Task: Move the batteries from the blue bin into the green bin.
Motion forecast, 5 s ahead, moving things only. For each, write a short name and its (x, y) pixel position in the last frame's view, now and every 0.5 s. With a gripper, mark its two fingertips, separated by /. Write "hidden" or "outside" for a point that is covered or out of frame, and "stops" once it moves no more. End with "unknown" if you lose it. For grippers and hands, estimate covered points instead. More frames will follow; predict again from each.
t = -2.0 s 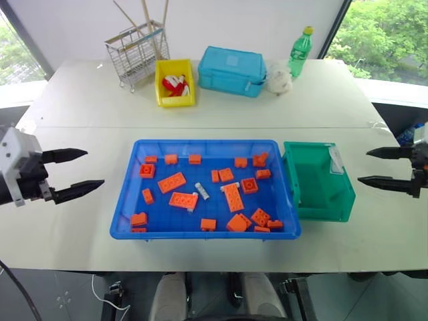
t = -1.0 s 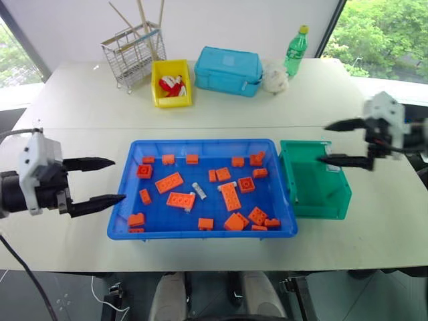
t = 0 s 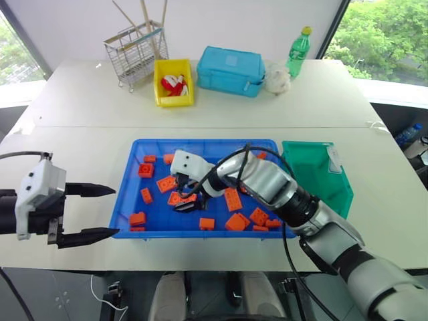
grey battery: (191, 202) (190, 199) (192, 197) (197, 197) (197, 197) (226, 183) (294, 151) (303, 178) (304, 188) hidden hidden
grey battery: (200, 191) (202, 190) (206, 187) (207, 188) (207, 188) hidden (213, 185) (213, 185) (215, 185) (213, 185) (204, 188)
flat orange brick: (182, 199) (176, 190) (165, 176) stops
left gripper: (116, 192)/(120, 230) (116, 184)/(121, 221) (123, 179)/(128, 216) (136, 177)/(141, 214) (141, 174)/(146, 212) (143, 172)/(148, 209) (149, 167)/(153, 203) (153, 164)/(157, 199) (159, 165)/(163, 201) stops
right gripper: (177, 188)/(173, 209) (173, 180)/(171, 198) (167, 166)/(164, 183) (187, 175)/(185, 196) (196, 190)/(196, 204) (218, 179)/(218, 186) (287, 146)/(284, 151) (292, 127)/(281, 142) (236, 164)/(230, 184) (215, 178)/(209, 196) (209, 184)/(206, 193)

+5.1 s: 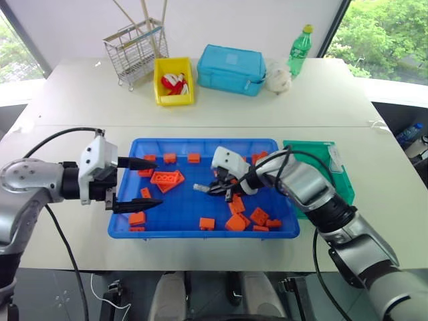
grey battery: (203, 189) (304, 150) (312, 183) (317, 186) hidden hidden hidden hidden hidden hidden hidden
grey battery: hidden (231, 186) (228, 185) (231, 186) (228, 185) (225, 184) (222, 180) stops
long orange brick: (235, 200) (236, 200) (232, 200) (236, 200) (232, 200) (226, 203) (225, 206) stops
hollow square orange brick: hidden (250, 185) (247, 185) (250, 185) (246, 184) (243, 180) (242, 180) (242, 180) (242, 180) (243, 180) (249, 180)
left gripper: (158, 165)/(163, 201) (167, 166)/(171, 200) (171, 160)/(175, 195) (165, 165)/(169, 201) (168, 166)/(172, 202) (167, 162)/(171, 199) (166, 160)/(171, 196) (167, 155)/(172, 191) stops
right gripper: (208, 186)/(206, 193) (310, 153)/(305, 159) (302, 134)/(288, 157) (245, 173)/(236, 196) (242, 194)/(233, 209) (232, 195)/(228, 199) (230, 186)/(226, 191) (227, 178)/(222, 189) (224, 175)/(220, 192) (222, 175)/(220, 192) (223, 177)/(224, 186)

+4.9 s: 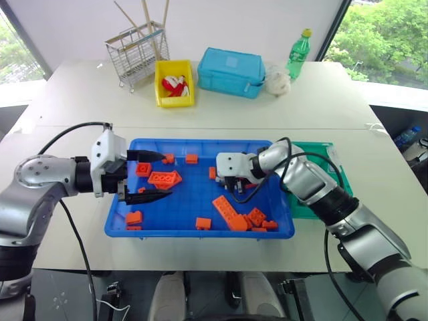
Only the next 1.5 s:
grey battery: (225, 180) (225, 181) (257, 175) (300, 171)
left gripper: (166, 157)/(173, 192) (167, 156)/(173, 191) (169, 150)/(174, 185) (172, 144)/(176, 177)
right gripper: (223, 177)/(224, 187) (222, 178)/(222, 185) (265, 164)/(255, 176) (321, 150)/(302, 169)

